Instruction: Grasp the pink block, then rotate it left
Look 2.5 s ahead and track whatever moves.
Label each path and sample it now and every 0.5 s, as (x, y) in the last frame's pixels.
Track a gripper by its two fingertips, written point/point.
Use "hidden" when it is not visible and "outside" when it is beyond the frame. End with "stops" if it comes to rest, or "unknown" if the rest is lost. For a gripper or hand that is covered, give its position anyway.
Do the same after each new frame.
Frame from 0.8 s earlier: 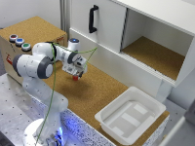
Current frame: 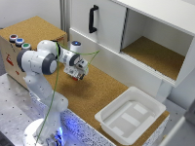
pink block: (76, 78) (74, 74) (73, 71) (73, 72) (75, 75) (75, 76)
robot gripper: (73, 77)/(78, 79) (72, 74)/(77, 75) (70, 71)/(76, 71) (71, 73)/(75, 70) (72, 76)/(76, 73) (70, 74)/(77, 70)

